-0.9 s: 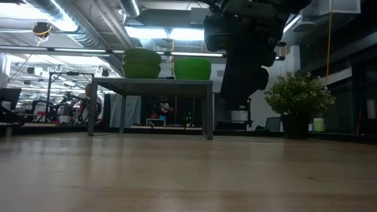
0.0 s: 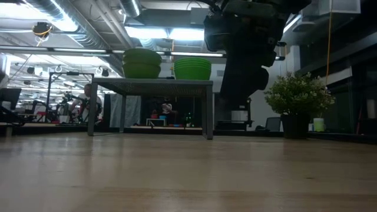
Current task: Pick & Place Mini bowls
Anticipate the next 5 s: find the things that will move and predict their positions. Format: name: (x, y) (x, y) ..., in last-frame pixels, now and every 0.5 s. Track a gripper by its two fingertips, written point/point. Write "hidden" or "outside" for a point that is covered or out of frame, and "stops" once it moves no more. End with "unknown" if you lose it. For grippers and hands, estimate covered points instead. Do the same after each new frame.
olive green mini bowl: hidden (3, 28) (48, 14) (90, 13) (112, 7) (134, 1) (141, 11) (141, 37) (142, 49) (142, 51) (142, 52)
robot's left gripper: outside outside outside outside outside outside outside (141, 35)/(141, 35) (141, 48)/(141, 48) (141, 48)/(141, 47) (136, 24)/(136, 21)
robot's right gripper: (222, 99)/(227, 110) (222, 99)/(227, 110) (227, 98)/(228, 110) (315, 89)/(293, 114) (330, 36)/(302, 63) (330, 34)/(304, 51) (338, 36)/(311, 52) stops

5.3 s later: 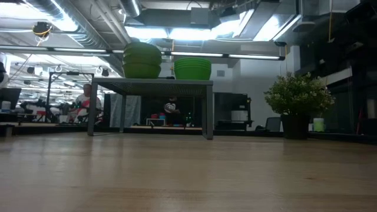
robot's left gripper: outside (167, 14)/(166, 10) (135, 66)/(133, 64) (119, 60)/(116, 57) (110, 44)/(108, 42) (104, 55)/(102, 52) stops

